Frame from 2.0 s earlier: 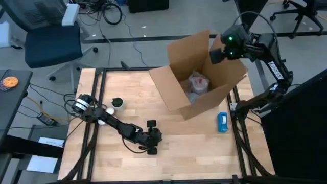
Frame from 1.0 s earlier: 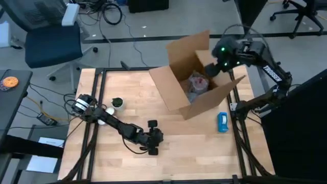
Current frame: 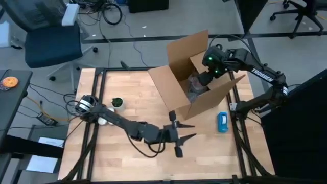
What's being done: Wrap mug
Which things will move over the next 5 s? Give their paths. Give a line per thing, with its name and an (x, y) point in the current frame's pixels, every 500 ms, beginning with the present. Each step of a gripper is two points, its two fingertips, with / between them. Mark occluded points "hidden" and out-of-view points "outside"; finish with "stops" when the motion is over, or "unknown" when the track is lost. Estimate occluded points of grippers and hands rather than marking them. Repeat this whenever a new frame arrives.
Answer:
brown cardboard box: (196, 76) (196, 76) (196, 74) (198, 73) (204, 75) (207, 77) (206, 77) (205, 77) (205, 77) (205, 79) (205, 82)
blue tape dispenser: (222, 122) (222, 122) (222, 122) (222, 122) (223, 124) (223, 126) (223, 126) (223, 126) (223, 126) (224, 128) (225, 132)
left gripper: (195, 126)/(197, 134) (202, 110)/(204, 118) (203, 94)/(205, 101) (202, 88)/(205, 95) (201, 81)/(204, 88) (200, 78)/(204, 85) (198, 80)/(201, 86) (194, 81)/(197, 87) (180, 92)/(182, 98) (168, 93)/(169, 100) (163, 84)/(164, 91)
right gripper: (208, 78)/(209, 79) (207, 78)/(208, 79) (205, 80)/(207, 81) (206, 79)/(208, 80) (208, 79)/(210, 80) (209, 78)/(211, 79) (212, 75)/(213, 76) (210, 76)/(211, 77) (209, 81)/(210, 82) (209, 84)/(211, 86) (209, 87)/(210, 88)

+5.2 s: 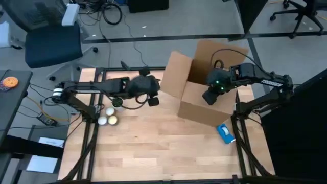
brown cardboard box: (205, 83) (206, 86) (200, 86) (196, 86) (196, 86) (200, 86) (206, 87) stops
left gripper: (161, 80)/(161, 87) (176, 98)/(176, 105) (175, 100)/(174, 108) (142, 80)/(145, 87) (150, 77)/(151, 84) (169, 82)/(171, 89) (178, 88)/(179, 95) (180, 90)/(181, 97) (182, 93)/(183, 99) (184, 95)/(185, 102) (185, 97)/(186, 104)
right gripper: (208, 88)/(210, 89) (204, 89)/(205, 90) (199, 89)/(200, 90) (198, 89)/(200, 90) (198, 90)/(199, 91) (194, 91)/(195, 93) (191, 87)/(192, 89) (189, 86)/(190, 88) (193, 89)/(194, 90) (198, 92)/(198, 94) (207, 82)/(208, 84)

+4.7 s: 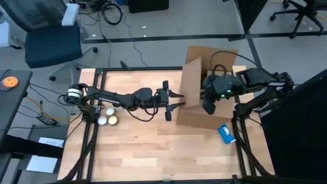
brown cardboard box: (207, 87) (207, 87) (207, 87) (207, 87) (207, 92) (205, 97) (202, 98) (195, 96) (194, 92) (195, 89) (195, 89)
left gripper: (184, 96)/(185, 103) (185, 98)/(186, 104) (185, 98)/(186, 105) (185, 98)/(186, 105) (185, 98)/(186, 105) (183, 98)/(183, 104) (161, 96)/(161, 103) (151, 102)/(151, 108) (142, 101)/(141, 109) (142, 99)/(141, 106) (140, 97)/(141, 104)
right gripper: (200, 94)/(200, 96) (213, 74)/(213, 76) (220, 54)/(221, 56) (219, 51)/(220, 52) (213, 62)/(215, 63) (206, 75)/(207, 76) (198, 81)/(199, 82) (191, 79)/(192, 80) (192, 94)/(193, 95) (191, 116)/(192, 117) (211, 133)/(212, 135)

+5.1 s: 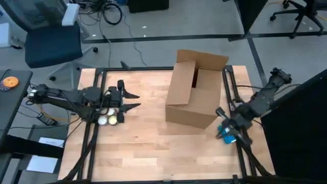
brown cardboard box: (195, 89) (195, 89) (195, 87) (195, 84) (193, 83) (191, 81) (189, 79) (189, 78) stops
left gripper: (140, 97)/(141, 104) (137, 98)/(139, 103) (133, 96)/(135, 101) (129, 95)/(131, 100) (128, 97)/(130, 101) (127, 98)/(129, 103) stops
right gripper: (216, 136)/(217, 138) (228, 127)/(229, 128) (217, 124)/(217, 125) (205, 121)/(205, 122) (203, 118)/(203, 119) (201, 115)/(201, 116) (200, 111)/(200, 113) (198, 107)/(199, 109) stops

